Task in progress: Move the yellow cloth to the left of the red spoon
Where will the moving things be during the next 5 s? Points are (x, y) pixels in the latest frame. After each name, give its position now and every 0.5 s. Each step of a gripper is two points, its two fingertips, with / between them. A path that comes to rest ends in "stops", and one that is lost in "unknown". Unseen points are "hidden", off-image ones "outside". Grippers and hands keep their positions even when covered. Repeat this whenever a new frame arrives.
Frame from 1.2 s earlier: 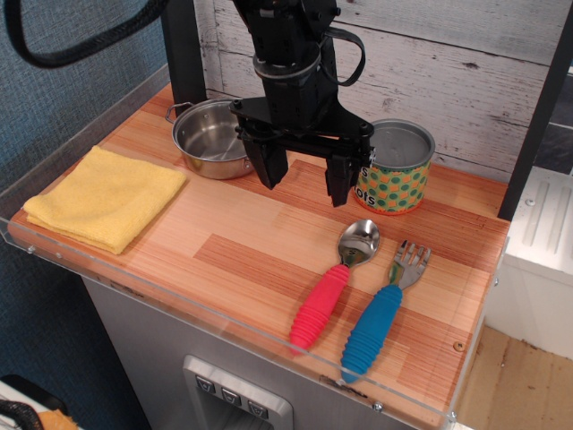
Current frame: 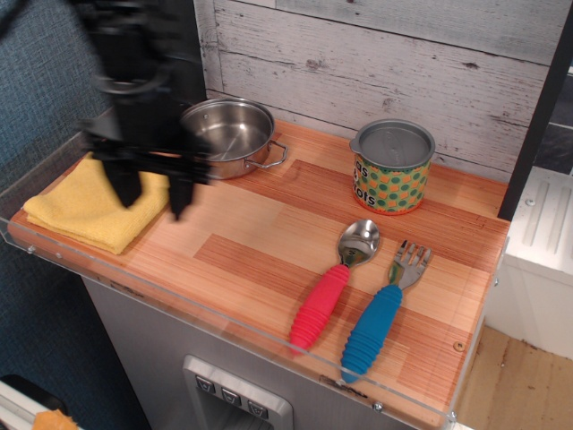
yellow cloth: (106, 198) (106, 198) (106, 198) (106, 199) (114, 205) (133, 215) (153, 225) (175, 228) (197, 235) (218, 240) (231, 251)
black robot gripper: (128, 206)/(177, 219) (100, 203)/(121, 209) (98, 198)/(107, 200) (102, 201)/(111, 204) (110, 208)/(120, 211) (130, 218)/(141, 221) (150, 227)/(161, 230) (172, 230)/(183, 234) (194, 236)/(205, 240) (215, 242)/(225, 246) (226, 252)/(237, 255)

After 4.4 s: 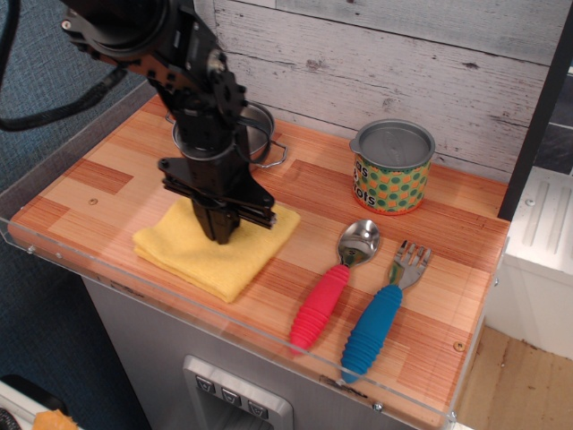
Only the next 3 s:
yellow cloth: (216, 238) (228, 249) (232, 256) (223, 259) stops
black robot gripper: (212, 240)/(223, 244) (224, 250)/(235, 253) (226, 256)/(240, 260) (213, 256)/(235, 263) (210, 235)/(247, 247) (209, 208)/(263, 226) (209, 193)/(272, 213)

